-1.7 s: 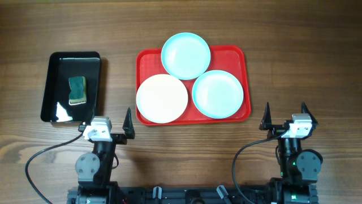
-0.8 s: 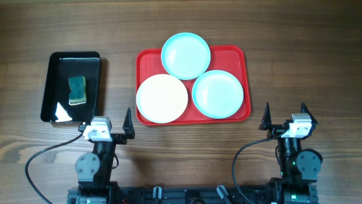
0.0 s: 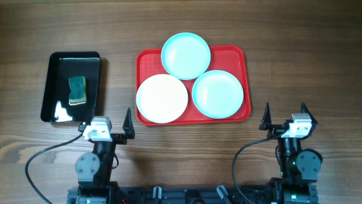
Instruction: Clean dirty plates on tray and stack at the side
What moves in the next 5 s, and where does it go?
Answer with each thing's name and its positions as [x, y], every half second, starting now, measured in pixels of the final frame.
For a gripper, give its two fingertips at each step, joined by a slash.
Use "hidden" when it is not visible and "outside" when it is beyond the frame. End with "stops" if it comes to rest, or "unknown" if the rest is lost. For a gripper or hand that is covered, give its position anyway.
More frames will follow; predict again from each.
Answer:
robot's left gripper: [98, 107]/[128, 108] [98, 107]/[128, 108] [98, 107]/[128, 108] [114, 106]/[141, 114] [115, 106]/[142, 114] [127, 109]/[148, 118] [127, 106]/[148, 118] [115, 93]/[143, 105] [104, 81]/[132, 76] [80, 82]/[105, 66] [61, 92]/[83, 69]

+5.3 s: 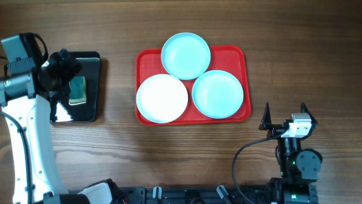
green and yellow sponge: [78, 90] [78, 90] [78, 90] [78, 90] [77, 90] [77, 90] [79, 89] [53, 61] [73, 82] [66, 70] [64, 61]
robot's left gripper: [53, 85]/[76, 62] [62, 86]/[85, 77] [61, 92]/[84, 84] [70, 93]/[90, 87] [76, 93]/[86, 90] [69, 92]/[93, 85] [82, 88]/[82, 87] [52, 54]/[52, 54] [75, 79]/[75, 79] [74, 78]/[74, 78] [59, 45]/[59, 45]
robot's right gripper: [268, 103]/[301, 103] [268, 103]/[301, 103] [268, 103]/[301, 103] [268, 103]/[301, 103] [268, 103]/[301, 103] [268, 103]/[301, 103] [268, 103]/[301, 103] [268, 103]/[301, 103] [268, 103]/[301, 103] [268, 103]/[301, 103] [247, 110]/[278, 97]

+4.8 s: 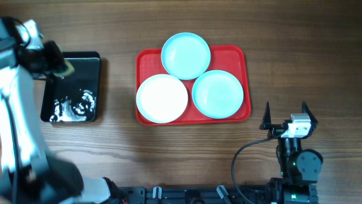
green and yellow sponge: [61, 62] [69, 60] [74, 59] [74, 59] [75, 60] [93, 62] [127, 72] [150, 88] [153, 91] [154, 92] [157, 95]
robot's left gripper: [61, 56]/[61, 56] [72, 52]/[72, 52] [73, 54]/[73, 54] [73, 54]/[73, 54] [73, 55]/[74, 55] [97, 53]/[97, 53] [134, 72]/[134, 72] [157, 87]/[157, 87] [154, 87]/[154, 87] [155, 88]/[155, 88] [163, 95]/[164, 94]
robot's right gripper: [268, 103]/[302, 102] [248, 130]/[285, 107] [238, 113]/[254, 70] [252, 40]/[259, 12] [231, 34]/[261, 31] [182, 71]/[206, 66] [176, 71]/[188, 68] [176, 86]/[187, 83] [178, 84]/[187, 81] [183, 89]/[185, 89] [183, 89]/[183, 89]

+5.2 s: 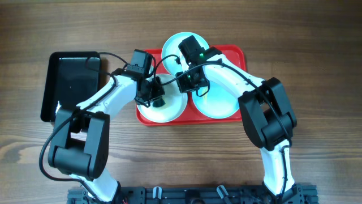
green and yellow sponge: [158, 95] [150, 94] [160, 94] [162, 94] [151, 89] [158, 98] [153, 94] [130, 84] [100, 86] [88, 90] [88, 90]
white plate: [162, 98] [162, 98] [162, 98] [162, 98] [161, 98] [161, 97] [160, 96] [164, 89] [166, 70] [160, 60] [158, 59]
robot's left gripper: [160, 96]/[162, 95] [150, 94]/[151, 94] [158, 88]/[158, 88] [162, 94]/[165, 94] [141, 93]/[141, 93] [164, 95]/[164, 95] [145, 97]/[145, 97] [137, 80]/[137, 80] [89, 88]/[89, 88] [83, 88]/[83, 88] [83, 88]/[83, 88]
robot's right gripper: [184, 89]/[184, 89] [184, 89]/[184, 89] [184, 90]/[184, 89] [184, 89]/[184, 89] [184, 90]/[184, 89] [184, 89]/[184, 89] [184, 90]/[184, 90] [186, 88]/[186, 88] [193, 56]/[193, 56] [173, 43]/[173, 43] [160, 43]/[160, 43]

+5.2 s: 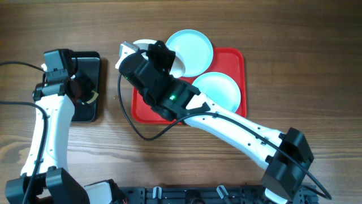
green and yellow sponge: [88, 90] [88, 90] [88, 90] [89, 89] [97, 90] [107, 86] [120, 83] [126, 83] [129, 83] [138, 83] [151, 84]
white plate: [158, 59] [204, 45] [252, 47] [274, 59] [271, 62] stops
mint green plate: [188, 53] [188, 53] [188, 53] [188, 53] [188, 53] [188, 53] [182, 55] [179, 58] [176, 63] [172, 72] [167, 83]
robot's left gripper: [83, 88]/[83, 88] [83, 88]/[84, 88] [84, 88]/[84, 88] [84, 87]/[84, 87] [96, 87]/[96, 87] [108, 82]/[108, 81] [122, 80]/[122, 80] [128, 79]/[128, 79] [129, 79]/[129, 79] [143, 78]/[143, 78] [145, 78]/[145, 78]
robot's right gripper: [161, 42]/[161, 42] [219, 42]/[219, 42] [303, 51]/[303, 51] [290, 61]/[306, 69] [221, 51]/[239, 53] [209, 57]/[220, 59] [201, 59]/[206, 59] [203, 57]/[211, 58] [203, 59]/[203, 59] [193, 73]/[193, 73] [186, 82]/[187, 82]

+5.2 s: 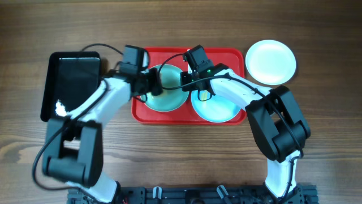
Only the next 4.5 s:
green and yellow sponge: [156, 84] [162, 86] [155, 86] [158, 82] [158, 82] [156, 81] [157, 82] [156, 83] [157, 85] [147, 81]
robot's left gripper: [158, 82]/[158, 82] [165, 85]/[166, 85] [145, 86]/[145, 86] [150, 70]/[150, 70] [162, 86]/[164, 85] [151, 83]/[157, 81] [155, 79]/[163, 78] [152, 82]/[158, 81] [160, 84]/[160, 84] [136, 87]/[136, 87]

